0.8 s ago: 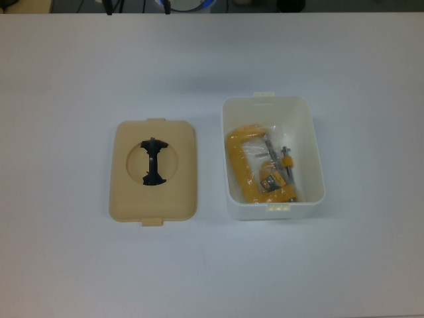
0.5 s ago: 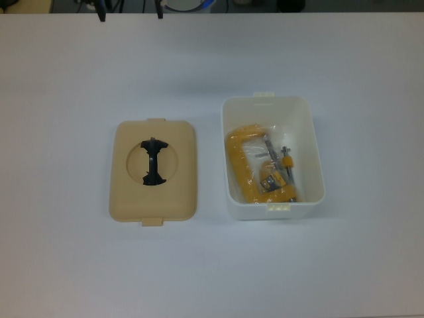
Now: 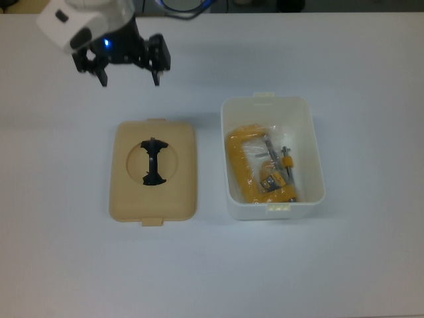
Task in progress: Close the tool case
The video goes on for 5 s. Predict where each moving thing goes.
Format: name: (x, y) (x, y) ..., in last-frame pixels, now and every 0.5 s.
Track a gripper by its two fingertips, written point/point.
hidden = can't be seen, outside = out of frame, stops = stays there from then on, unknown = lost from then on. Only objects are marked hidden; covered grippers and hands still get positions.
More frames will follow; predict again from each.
tan lid with black handle: (154, 170) (154, 170) (154, 170) (154, 170) (154, 170) (155, 171) (142, 159) (133, 128) (158, 122) (198, 120) (233, 122)
gripper: (108, 84)/(156, 83) (113, 123)/(156, 128) (128, 137)/(170, 142) (127, 147)/(165, 153) (140, 152)/(160, 155) (156, 155)/(160, 155) (141, 147)/(146, 148) (129, 102)/(135, 103) (153, 94)/(159, 95) (207, 96)/(212, 96) (239, 97)/(244, 98)

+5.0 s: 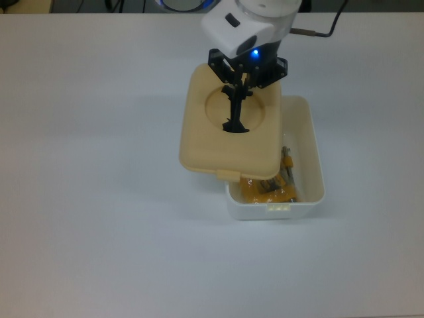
tan lid with black handle: (233, 121) (243, 136) (253, 147) (262, 147) (271, 146) stops
gripper: (237, 95)/(242, 96) (247, 123)/(252, 124) (255, 121)/(261, 122) (266, 120)/(271, 120) (272, 121)/(277, 121) (274, 123)/(288, 123) (261, 117)/(301, 117) (230, 77)/(278, 77) (169, 52)/(220, 54) (132, 56)/(183, 57) (121, 55)/(173, 57)

